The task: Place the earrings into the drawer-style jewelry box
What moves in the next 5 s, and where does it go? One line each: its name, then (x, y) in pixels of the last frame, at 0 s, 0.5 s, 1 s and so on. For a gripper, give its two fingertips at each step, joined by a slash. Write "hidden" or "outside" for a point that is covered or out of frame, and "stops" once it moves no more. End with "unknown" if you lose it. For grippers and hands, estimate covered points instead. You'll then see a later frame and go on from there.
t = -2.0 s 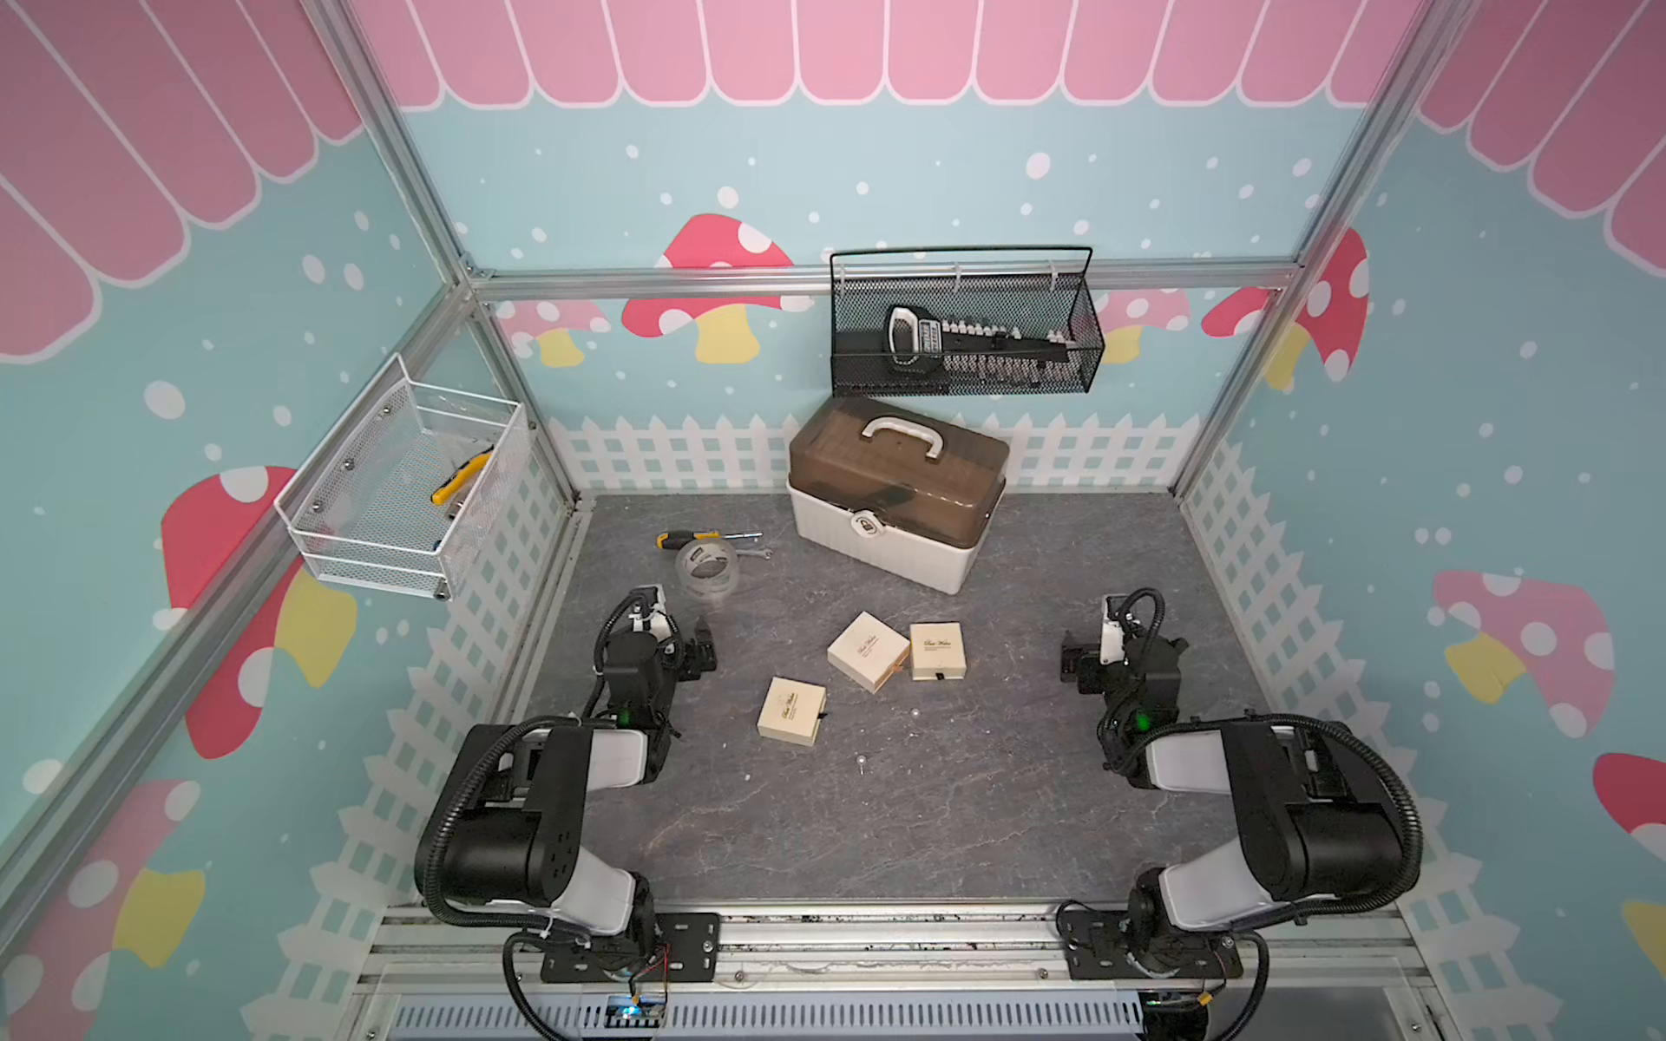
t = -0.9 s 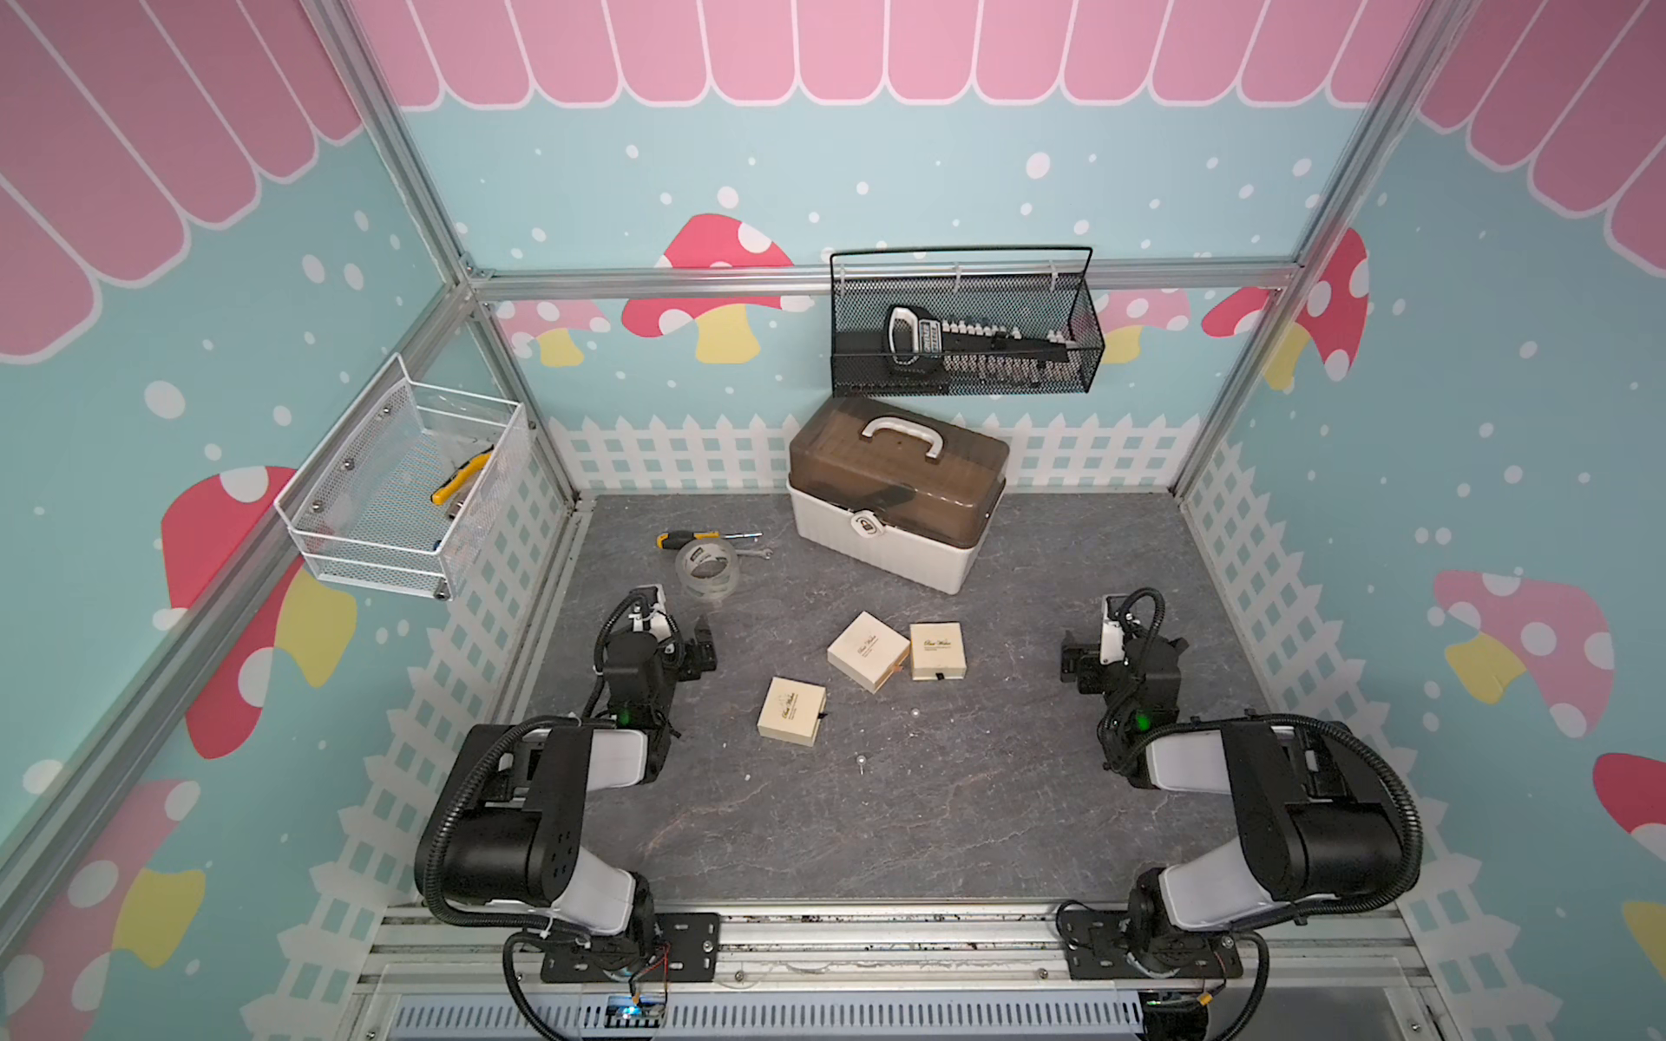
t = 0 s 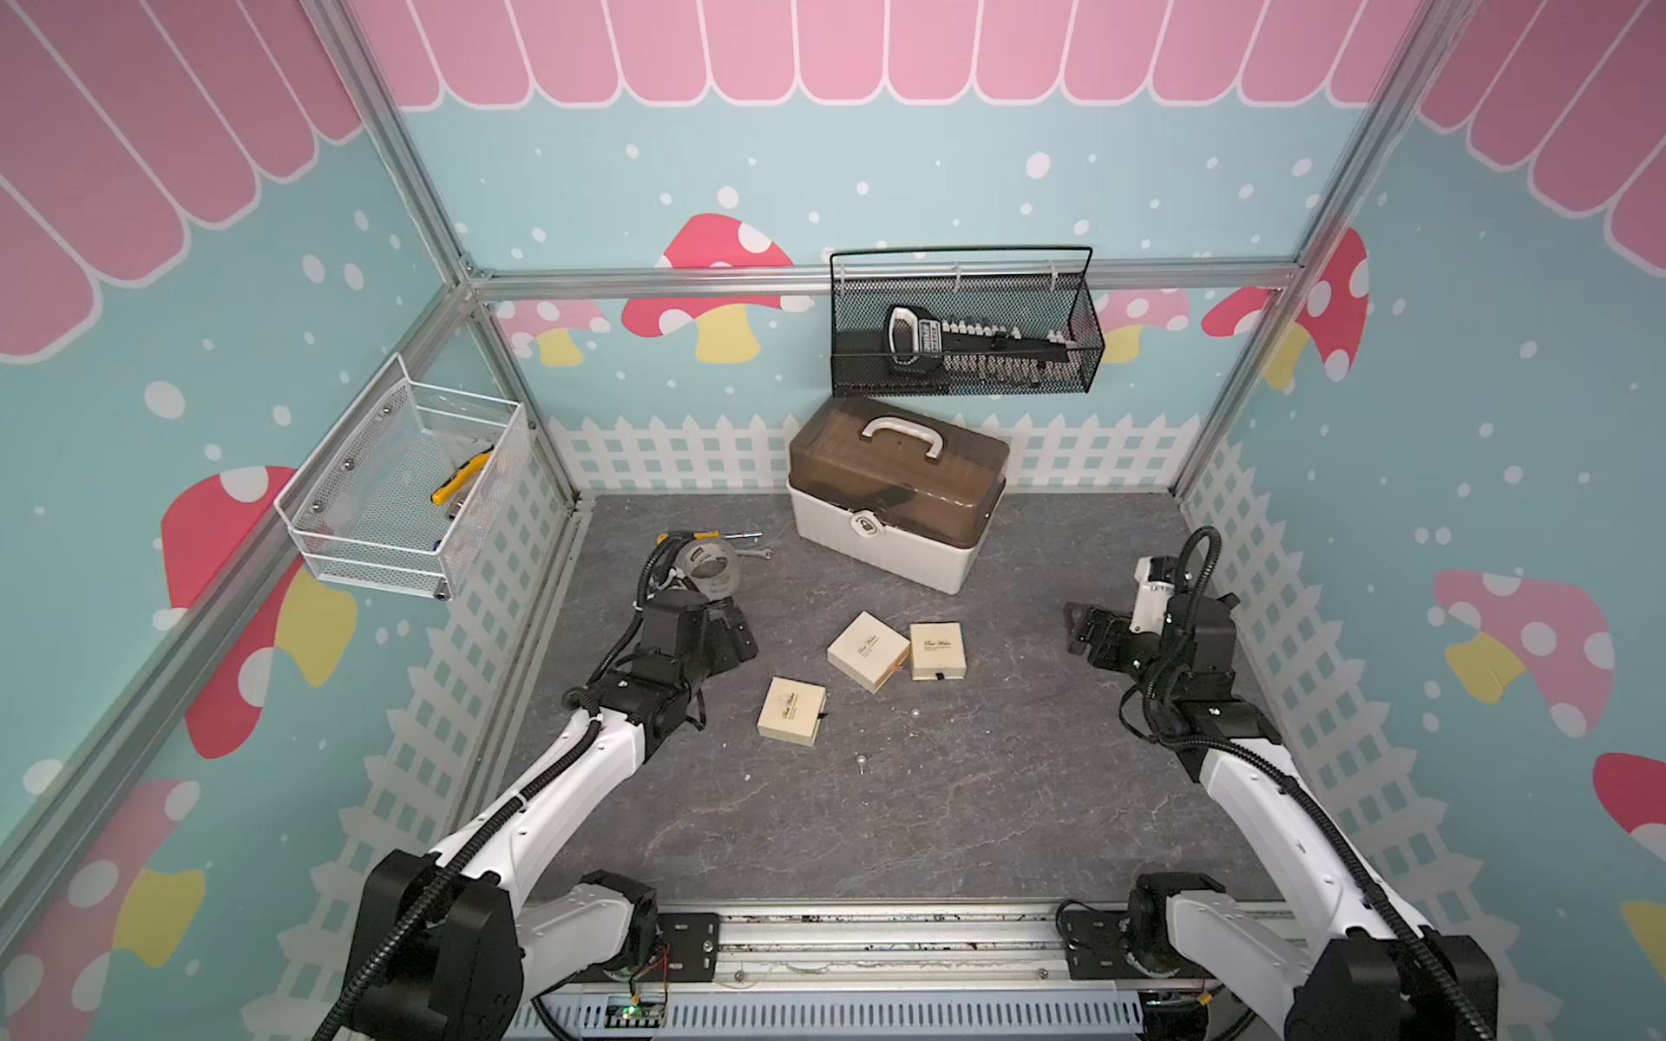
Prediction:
robot's left gripper: (681, 641)/(743, 618) (709, 683)/(761, 657) (731, 695)/(773, 670) (754, 695)/(789, 677) (763, 695)/(794, 682) (765, 694)/(791, 683) (766, 696)/(792, 685) (763, 698)/(788, 687) (735, 698)/(758, 685) stops
robot's right gripper: (1067, 606)/(1122, 618) (934, 687)/(971, 676) (863, 714)/(883, 699) (835, 717)/(851, 706) (827, 722)/(839, 713) (822, 722)/(831, 716) (817, 721)/(825, 716) (812, 722)/(815, 720) (789, 721)/(789, 721) (799, 729)/(799, 729) (814, 734)/(815, 734)

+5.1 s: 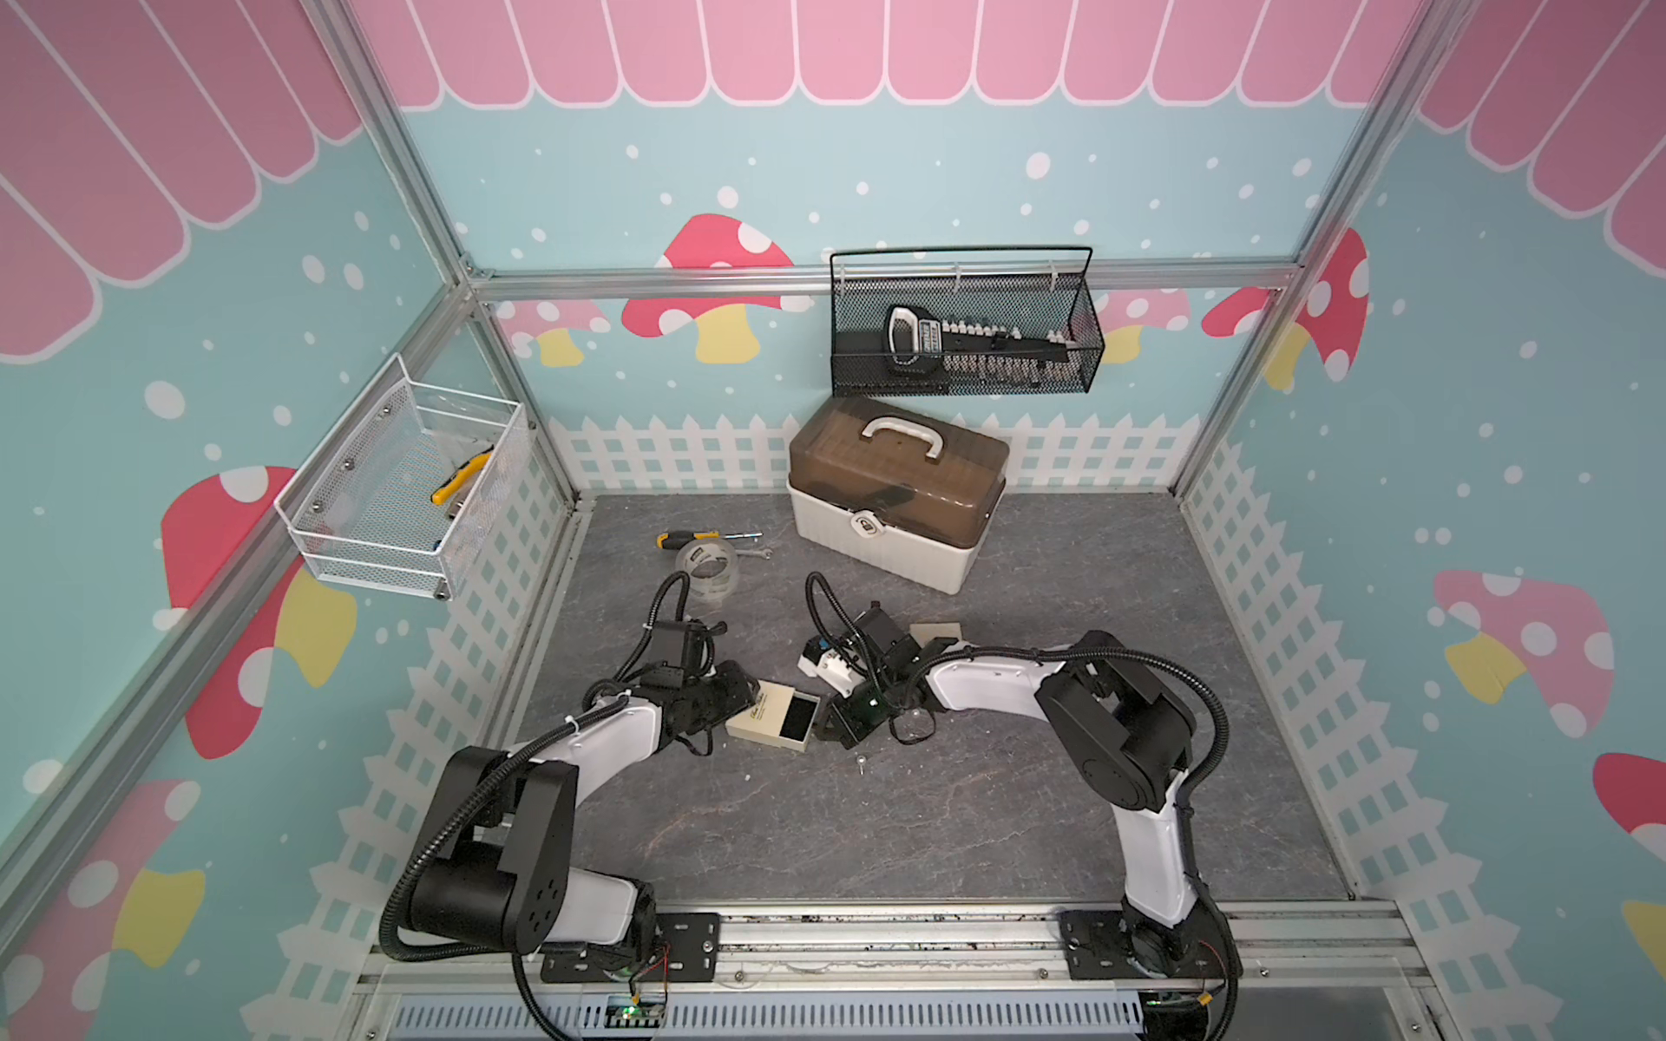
robot's left gripper: (734, 699)/(756, 687) (734, 699)/(758, 686) (711, 683)/(753, 661) (754, 731)/(796, 719) (777, 750)/(812, 736) (779, 749)/(809, 732) (793, 759)/(823, 745) stops
robot's right gripper: (818, 735)/(818, 735) (833, 741)/(834, 740) (849, 732)/(866, 720) (855, 736)/(884, 723) (844, 744)/(875, 730) (854, 751)/(872, 745) (855, 754)/(873, 751) stops

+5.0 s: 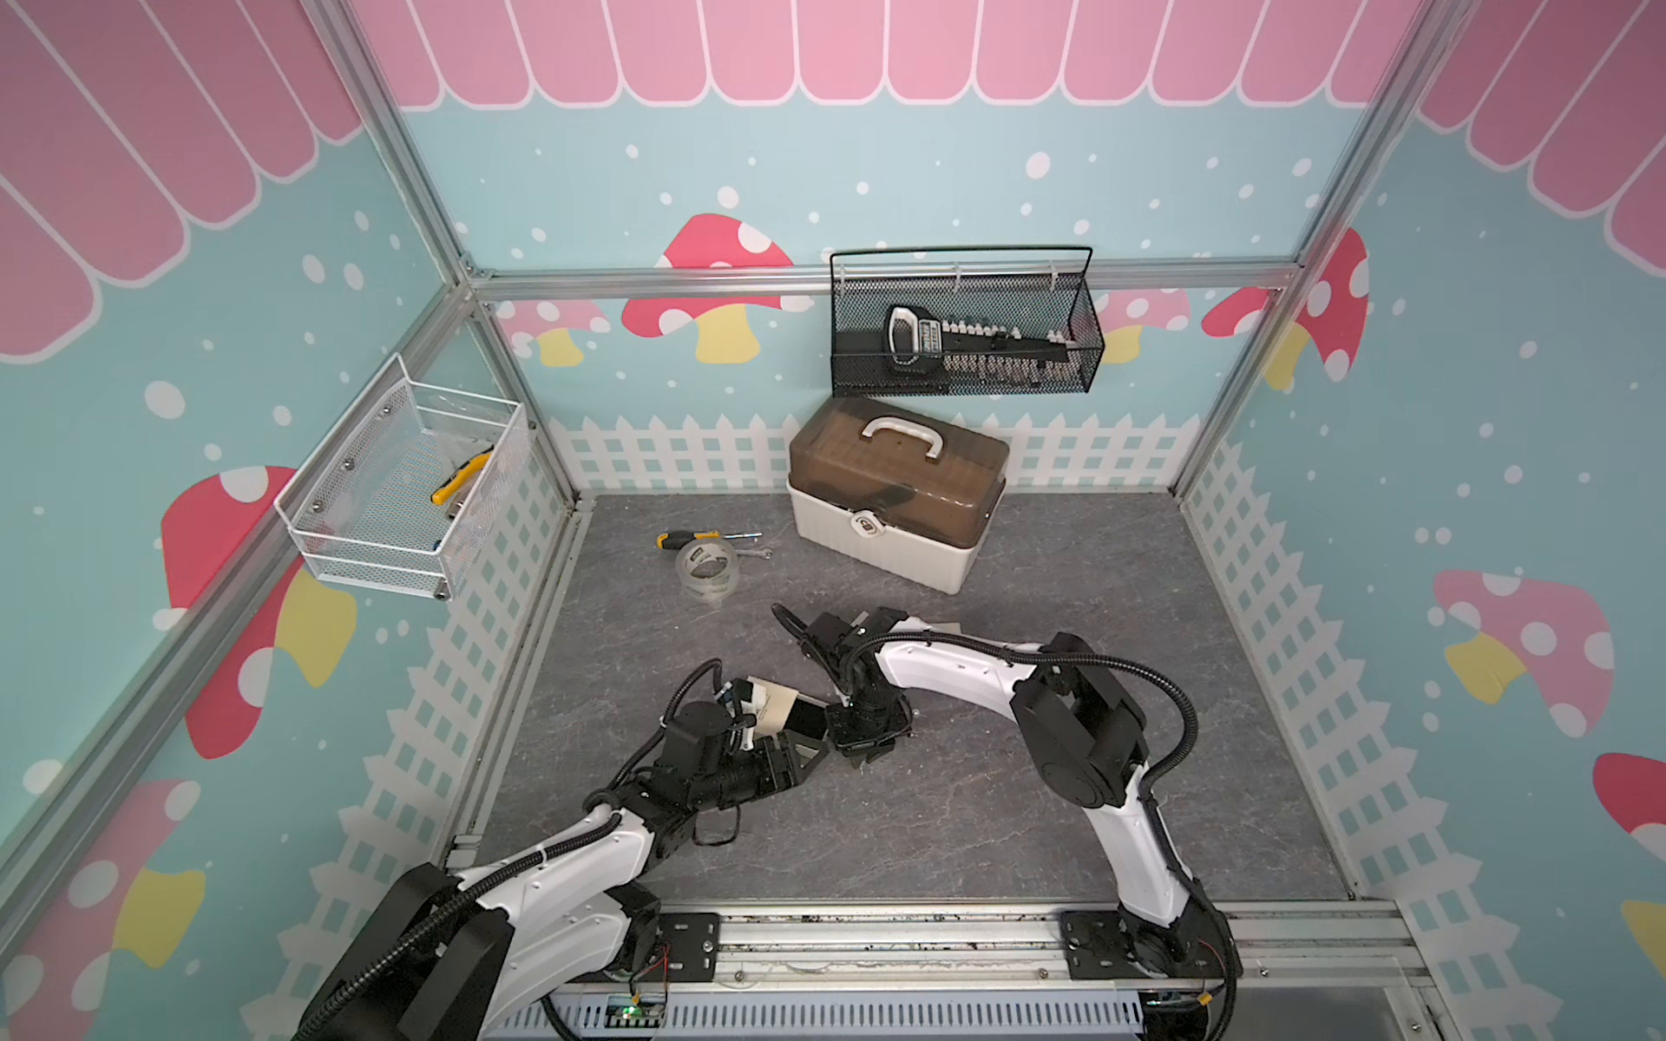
small pearl earring: (862, 760) (862, 760) hidden hidden hidden hidden hidden hidden hidden hidden (810, 721)
robot's left gripper: (796, 762)/(826, 751) (793, 761)/(824, 749) (745, 710)/(780, 694) (727, 691)/(764, 671) (732, 683)/(764, 665) (742, 692)/(771, 677) stops
robot's right gripper: (855, 764)/(865, 761) (857, 762)/(863, 760) (864, 712)/(868, 710) (844, 653)/(847, 651) (812, 692)/(815, 689) (806, 708)/(808, 705) (807, 711)/(809, 708) stops

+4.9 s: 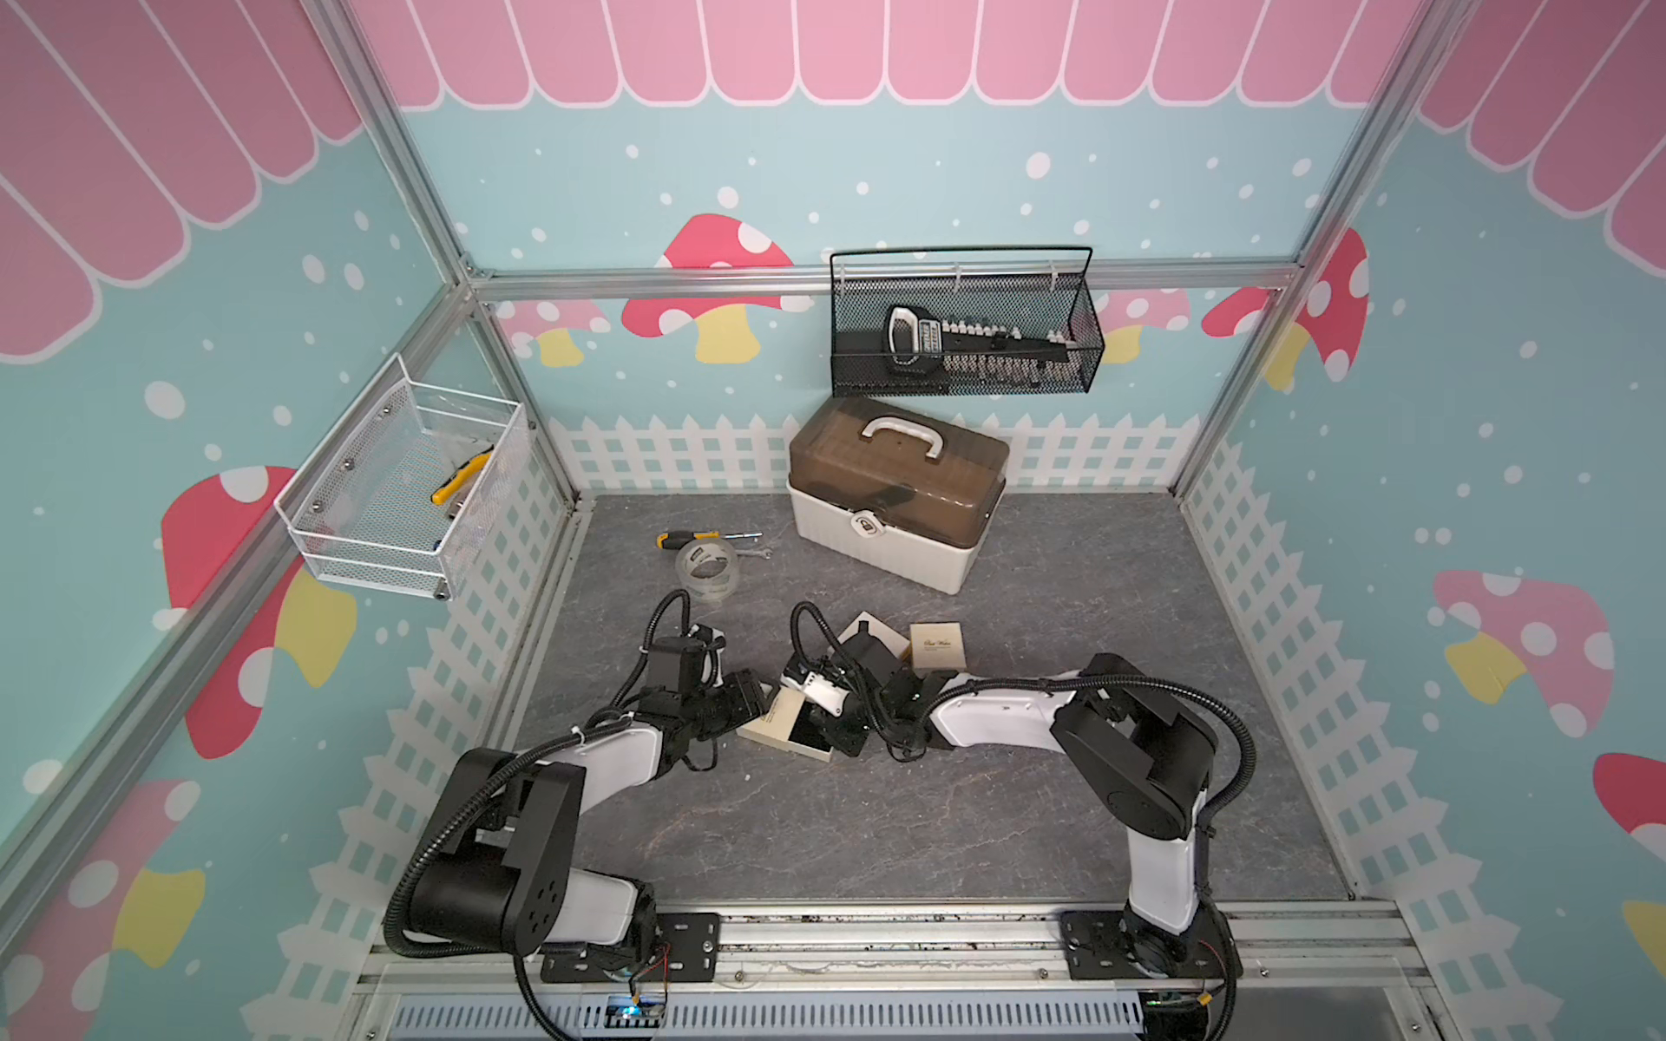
small pearl earring: hidden hidden hidden hidden (916, 713) (916, 713) (916, 713) (925, 720) (940, 732) (955, 744) (955, 744)
robot's left gripper: (749, 701)/(778, 687) (747, 702)/(780, 686) (729, 686)/(769, 668) (795, 695)/(839, 693) (849, 721)/(890, 722) (856, 714)/(897, 714) (858, 712)/(898, 712) (857, 711)/(897, 711) (864, 720)/(905, 724) (872, 744)/(913, 752) (872, 747)/(913, 755)
robot's right gripper: (813, 719)/(815, 715) (811, 724)/(818, 710) (817, 699)/(829, 683) (887, 687)/(898, 682) (912, 703)/(925, 701) (911, 716)/(925, 714) (911, 714)/(923, 712) (913, 714)/(920, 713) (924, 725)/(931, 724) (935, 743)/(943, 743) (938, 740)/(950, 740)

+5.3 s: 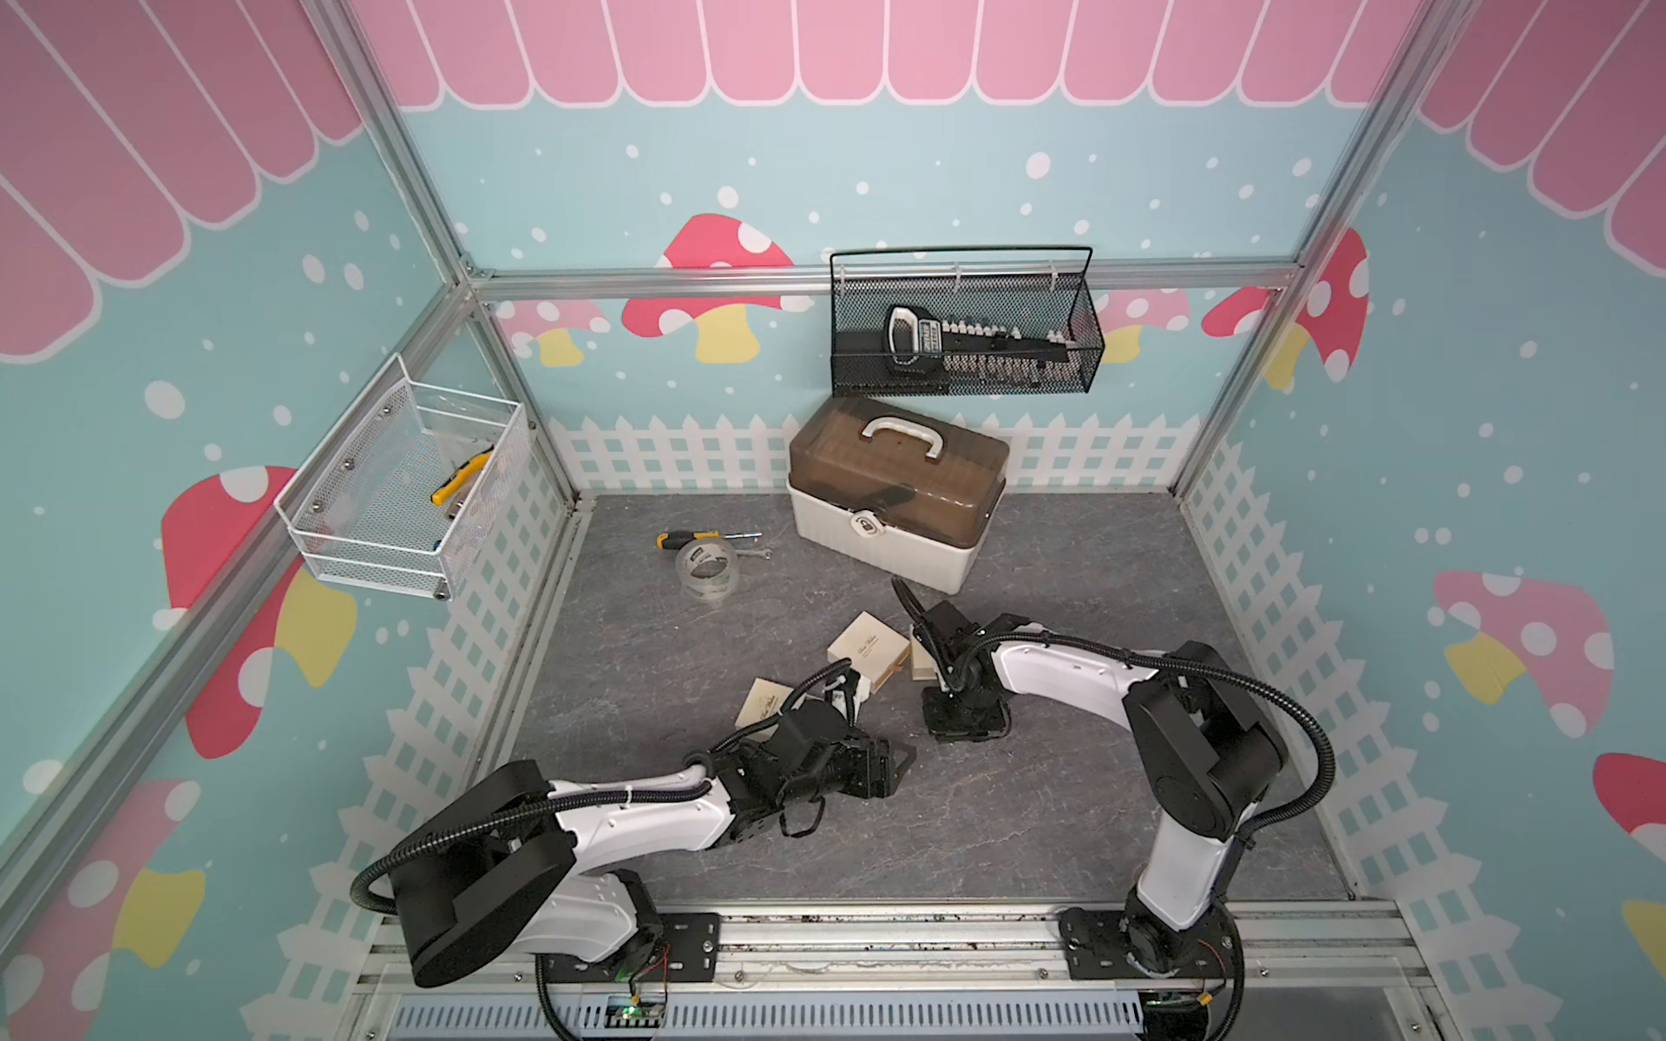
robot's left gripper: (873, 746)/(914, 754) (874, 748)/(915, 756) (876, 748)/(917, 756) (878, 746)/(919, 754) (878, 746)/(920, 754) (878, 746)/(920, 754) (852, 706)/(896, 714) (748, 698)/(789, 691) (719, 711)/(758, 692) (729, 717)/(766, 698) (741, 713)/(774, 696)
robot's right gripper: (941, 739)/(953, 738) (947, 737)/(959, 736) (949, 737)/(960, 736) (950, 737)/(959, 736) (950, 737)/(960, 736) (952, 737)/(958, 736) (933, 717)/(938, 716) (849, 707)/(853, 706) (807, 707)/(810, 705) stops

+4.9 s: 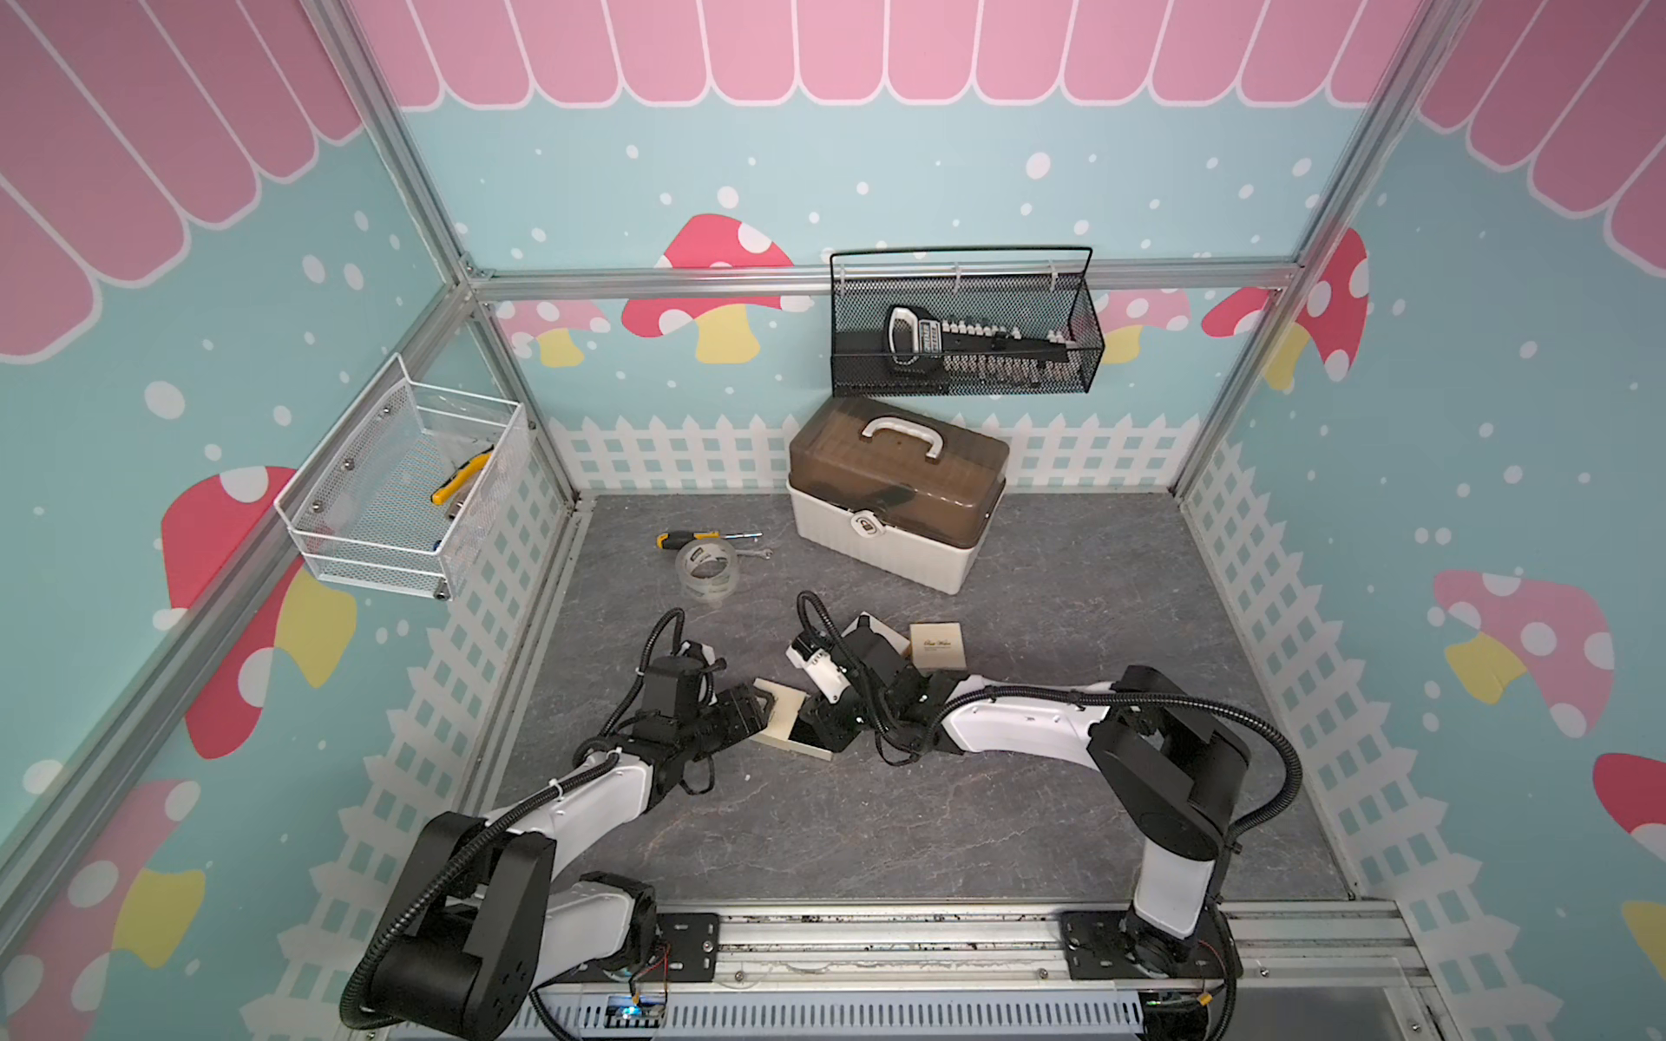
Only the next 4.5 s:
robot's right gripper: (802, 712)/(805, 710) (803, 717)/(806, 715) (806, 718)/(808, 716) (806, 718)/(809, 715) (805, 724)/(808, 722) (808, 728)/(810, 725) (811, 732)/(813, 729) (808, 735)/(816, 728) (815, 715)/(824, 707) (856, 716)/(856, 716)

